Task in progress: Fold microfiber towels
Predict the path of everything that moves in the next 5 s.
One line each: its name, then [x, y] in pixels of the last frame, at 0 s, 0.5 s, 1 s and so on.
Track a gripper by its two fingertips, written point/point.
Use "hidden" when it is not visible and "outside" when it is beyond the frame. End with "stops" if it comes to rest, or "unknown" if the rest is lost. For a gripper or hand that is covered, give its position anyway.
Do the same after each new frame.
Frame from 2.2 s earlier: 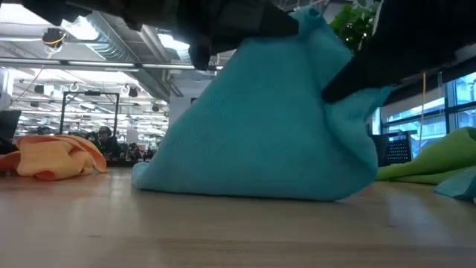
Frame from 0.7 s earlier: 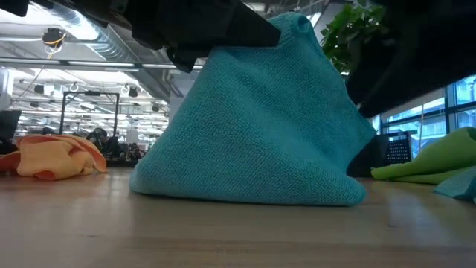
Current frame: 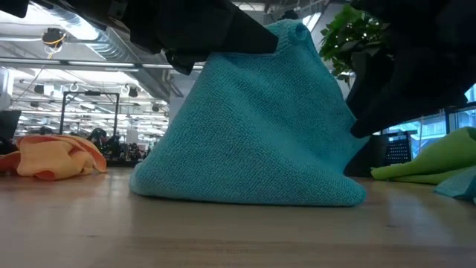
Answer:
teal microfiber towel: [259, 132] [224, 127] [188, 122] [166, 131] [164, 162] [168, 174] [171, 175] [185, 169] [187, 163] [191, 160] [195, 171]
robot's left gripper: [272, 42]/[272, 42] [252, 35]/[252, 35] outside [93, 57]/[93, 57] [145, 128]/[145, 128] [157, 153]/[157, 153] [159, 159]/[159, 163] [167, 146]/[168, 151] [186, 110]/[188, 115] [182, 90]/[185, 93] [175, 105]/[176, 107]
robot's right gripper: [356, 127]/[342, 121] [372, 88]/[370, 88] outside [288, 57]/[288, 57] [256, 120]/[256, 120] [234, 143]/[234, 143] [243, 151]/[243, 151] [257, 123]/[258, 123] [265, 135]/[265, 135] [260, 138]/[260, 138] [258, 142]/[258, 142]

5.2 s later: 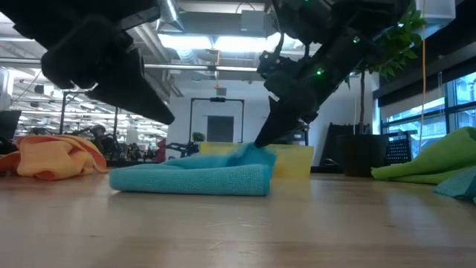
robot's left gripper: [172, 116]/[173, 119] [177, 113]/[179, 112] [201, 127]/[207, 127] [206, 123]/[211, 118] [190, 156]/[194, 157] [201, 163]/[208, 166] [195, 145]/[203, 149] [192, 91]/[198, 94] [197, 86]/[202, 89] [205, 104]/[208, 104] [196, 95]/[191, 91]
robot's right gripper: [257, 142]/[259, 142] [244, 115]/[246, 117] [234, 132]/[234, 132] [237, 141]/[237, 141] [230, 155]/[230, 155] [230, 189]/[230, 189] [234, 194]/[234, 194] [226, 146]/[224, 151] [240, 40]/[229, 62] [288, 76]/[274, 84] [295, 140]/[275, 144]

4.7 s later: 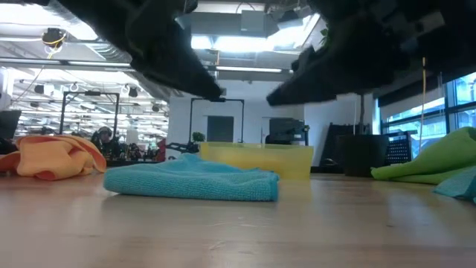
teal microfiber towel: [192, 180] [192, 180] [192, 180] [192, 180] [192, 180] [192, 180] [191, 177] [190, 170] [188, 163] [180, 150] [171, 143]
robot's left gripper: [215, 94]/[219, 92] [179, 86]/[168, 86] [143, 131]/[116, 138] [140, 149]/[113, 162] [138, 181]/[114, 202] [139, 181]/[118, 201] [131, 191]/[129, 193] [111, 197]/[111, 197] [64, 137]/[64, 137] [108, 128]/[108, 128] [48, 65]/[48, 65]
robot's right gripper: [283, 87]/[270, 95] [272, 144]/[255, 143] [255, 150]/[244, 144] [261, 163]/[250, 151] [263, 198]/[251, 177] [261, 200]/[251, 178] [261, 201]/[255, 187] [280, 179]/[279, 178] [320, 162]/[319, 162] [272, 139]/[272, 139] [290, 67]/[290, 68]

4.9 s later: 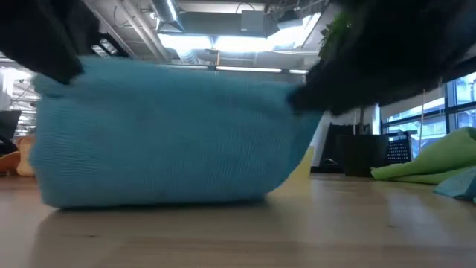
teal microfiber towel: [170, 136] [184, 166] [211, 172] [210, 168] [231, 167] [234, 153] [244, 173] [253, 171] [263, 171] [272, 171] [278, 172]
robot's left gripper: [64, 74]/[64, 74] [108, 132]/[108, 132] [158, 145]/[158, 145] [139, 101]/[139, 101] [178, 108]/[178, 108] [161, 91]/[161, 91] [208, 145]/[208, 145] [215, 141]/[214, 141] [216, 134]/[217, 137] [208, 129]/[206, 131] [228, 131]/[230, 133]
robot's right gripper: [292, 88]/[292, 88] [264, 144]/[264, 144] [274, 161]/[274, 161] [297, 153]/[297, 153] [297, 135]/[297, 135] [323, 127]/[322, 128] [296, 165]/[296, 165] [304, 161]/[304, 161] [302, 145]/[302, 145] [309, 157]/[312, 155] [309, 133]/[319, 126]

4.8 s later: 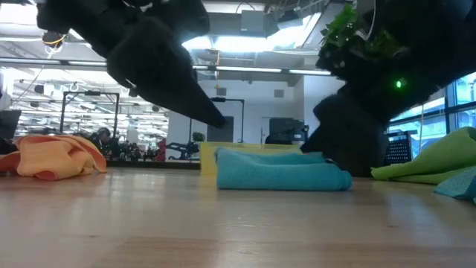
robot's left gripper: [223, 124]/[223, 125] [242, 133]/[247, 134] [247, 169]/[254, 171] [255, 116]/[262, 114] [251, 144]/[259, 144] [240, 178]/[250, 180] [243, 178]/[252, 179] [244, 178]/[252, 179] [245, 180]/[254, 181] [241, 176]/[251, 178] [229, 133]/[237, 138]
robot's right gripper: [303, 145]/[312, 138] [314, 132]/[323, 126] [300, 126]/[298, 118] [293, 165]/[291, 143] [289, 165]/[288, 144] [278, 193]/[278, 169] [272, 172]/[274, 150] [287, 187]/[290, 164] [288, 193]/[289, 167] [289, 195]/[288, 183] [290, 192]/[290, 190]

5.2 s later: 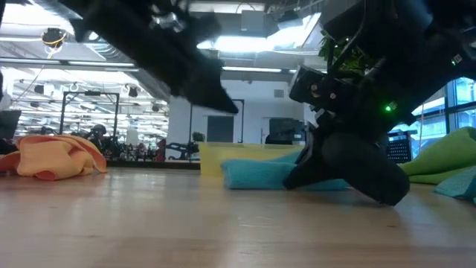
teal microfiber towel: [284, 172] [290, 165] [291, 165] [291, 165] [291, 165] [287, 165] [285, 166] [282, 165] [280, 163] [272, 127] [254, 95]
robot's left gripper: [229, 105]/[236, 109] [224, 123]/[218, 138] [239, 133]/[236, 161] [244, 134]/[236, 170] [249, 151]/[243, 182] [251, 161]/[250, 165] [251, 165]/[251, 165] [256, 161]/[256, 161] [250, 156]/[250, 156] [242, 87]/[242, 87] [232, 70]/[232, 70]
robot's right gripper: [292, 184]/[292, 182] [289, 159]/[289, 159] [289, 161]/[289, 160] [289, 161]/[289, 160] [289, 161]/[289, 160] [286, 155]/[287, 153] [325, 170]/[315, 149] [325, 187]/[320, 160] [326, 179]/[322, 167] [309, 116]/[309, 114] [276, 85]/[277, 84]

